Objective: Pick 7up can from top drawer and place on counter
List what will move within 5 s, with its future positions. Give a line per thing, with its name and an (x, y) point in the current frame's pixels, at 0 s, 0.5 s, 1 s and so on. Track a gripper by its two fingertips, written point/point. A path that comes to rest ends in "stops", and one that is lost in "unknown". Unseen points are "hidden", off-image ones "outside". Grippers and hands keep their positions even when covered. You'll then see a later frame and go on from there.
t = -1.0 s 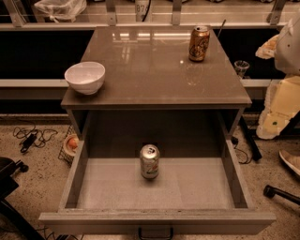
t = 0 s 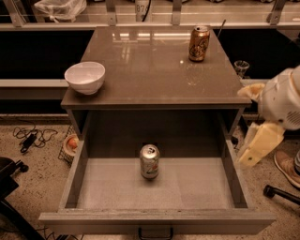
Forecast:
silver 7up can: (150, 162) (150, 162) (150, 162) (150, 162) (150, 162) (150, 162) (150, 162) (148, 160) (147, 152) (154, 117) (157, 75)
robot gripper with yellow fingers: (239, 93)/(240, 165) (219, 120)/(211, 184) (206, 125)/(190, 181) (198, 125)/(182, 180) (181, 126)/(165, 180) (165, 135)/(153, 175) (150, 143)/(142, 171) (147, 143)/(139, 166) (146, 135)/(138, 157) (154, 97)/(143, 118) (157, 55)/(144, 74)

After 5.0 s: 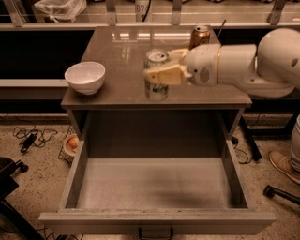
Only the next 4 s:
silver 7up can: (157, 75) (144, 42) (132, 33) (142, 29) (150, 28) (154, 36) (149, 42) (142, 46) (136, 51)
robot gripper with yellow fingers: (157, 55)/(144, 74) (146, 23)/(131, 39) (133, 15)/(118, 31) (144, 13)/(129, 23) (153, 14)/(137, 21) (157, 23)/(142, 29) (153, 31)/(137, 37) (146, 35)/(131, 42) (140, 39)/(125, 46)

